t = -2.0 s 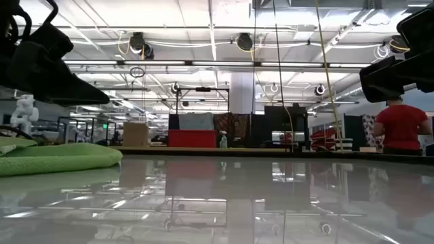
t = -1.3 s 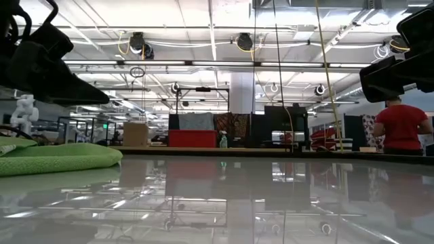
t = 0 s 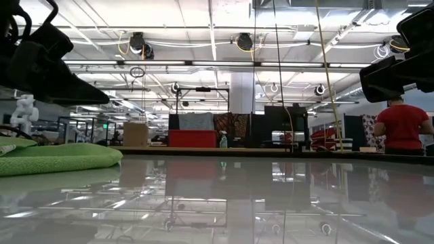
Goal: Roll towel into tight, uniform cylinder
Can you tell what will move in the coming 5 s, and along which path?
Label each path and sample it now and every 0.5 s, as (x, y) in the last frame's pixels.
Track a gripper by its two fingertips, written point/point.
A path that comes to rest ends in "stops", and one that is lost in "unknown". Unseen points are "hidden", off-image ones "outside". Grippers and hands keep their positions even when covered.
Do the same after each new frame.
green towel: (54, 159) (54, 159) (54, 159) (54, 159) (54, 159) (54, 159) (54, 159) (54, 159) (54, 160) (52, 159) (84, 123)
robot's left gripper: (109, 100)/(107, 97) (109, 100)/(107, 97) (109, 100)/(107, 97) (110, 100)/(107, 97) (114, 86)/(112, 78) (120, 16)/outside (30, 52)/(8, 31) outside outside outside (63, 41)/(63, 40)
robot's right gripper: (391, 71)/(367, 79) (391, 71)/(367, 79) (391, 71)/(367, 79) (391, 71)/(367, 79) (373, 44)/(357, 64) outside/(340, 14) outside outside/(312, 2) outside/(312, 6) outside/(313, 9) (316, 28)/(308, 48)

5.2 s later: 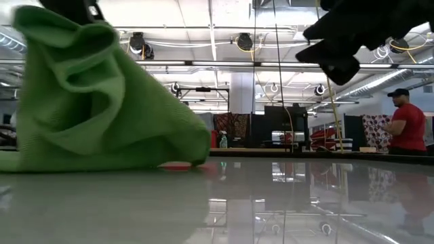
green towel: (96, 108) (143, 109) (190, 110) (219, 110) (222, 109) (221, 109) (279, 124) (299, 131) stops
robot's left gripper: (98, 35)/(98, 34) (174, 53)/(174, 53) (212, 51)/(212, 51) (208, 57)/(208, 56) (216, 47)/(216, 47) (215, 51)/(217, 47) (210, 51)/(212, 36) (245, 73)/(246, 60) (278, 99)/(277, 89) (280, 126)/(277, 116) (269, 121)/(268, 119)
robot's right gripper: (300, 38)/(294, 57) (260, 41)/(255, 62) (247, 59)/(247, 75) (250, 72)/(251, 85) (255, 79)/(256, 91) (256, 82)/(256, 82) (312, 58)/(311, 58) (351, 85)/(351, 85) stops

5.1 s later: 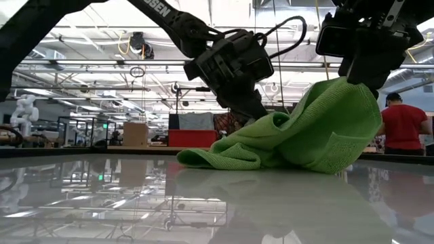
green towel: (302, 133) (284, 113) (265, 92) (256, 85) (254, 86) (255, 87) (235, 102) (205, 114) (198, 117) stops
robot's left gripper: (266, 116)/(265, 115) (241, 50)/(241, 49) outside (189, 0)/outside (190, 3)/(190, 3) (191, 5)/(190, 5) (190, 10)/(190, 10) (184, 32)/(184, 32) stops
robot's right gripper: (349, 83)/(349, 83) (343, 76)/(343, 76) (315, 22)/(315, 22) (317, 7)/(317, 7) (313, 20)/(313, 20) (316, 26)/(316, 26) (322, 34)/(319, 39) (337, 46)/(326, 60) (357, 68)/(343, 86) (339, 80)/(329, 98) (342, 71)/(328, 90)

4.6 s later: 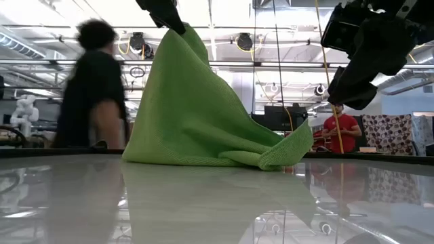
robot's right gripper: (341, 83)/(330, 101) (338, 72)/(324, 90) (333, 90)/(325, 109) (333, 108)/(339, 127) (329, 119)/(340, 136) (295, 124)/(313, 150) (301, 121)/(319, 147) (290, 118)/(308, 143) (301, 130)/(317, 151) (302, 146)/(314, 160) (303, 141)/(304, 143)

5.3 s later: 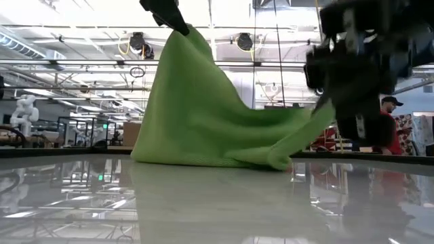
green towel: (210, 115) (260, 67) (268, 41) (268, 75) (271, 90) (281, 101) (288, 122) (285, 142) (275, 155) stops
robot's left gripper: (187, 32)/(187, 32) outside outside (177, 10)/(177, 9) (190, 8)/(190, 8) (166, 65)/(166, 64) (158, 96)/(158, 96) (165, 111)/(165, 111) (165, 116)/(168, 116) (152, 120)/(156, 121) (151, 127)/(158, 118)
robot's right gripper: (312, 113)/(312, 113) outside outside (360, 13)/(360, 13) (359, 14)/(359, 14) (420, 10)/(420, 10) (422, 74)/(422, 74) (383, 103)/(381, 104) (414, 129)/(394, 134) (385, 103)/(374, 111) (371, 98)/(363, 106)

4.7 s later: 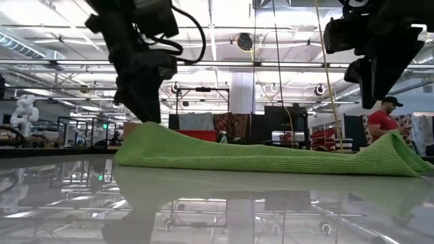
robot's left gripper: (152, 126)/(159, 122) (147, 135)/(155, 124) (171, 131)/(172, 130) (178, 113)/(178, 113) (162, 128)/(167, 127) (174, 119)/(171, 112) (158, 160)/(153, 157) (150, 172)/(145, 171) (156, 172)/(152, 170) (160, 171)/(156, 169) (161, 170)/(157, 169)
robot's right gripper: (377, 100)/(367, 108) (362, 98)/(355, 105) (356, 98)/(351, 104) (360, 97)/(354, 103) (359, 95)/(353, 102) (383, 128)/(383, 131) (381, 148)/(385, 153) (368, 109)/(367, 111) (420, 116)/(403, 129) (413, 142)/(402, 149) (412, 174)/(406, 177)

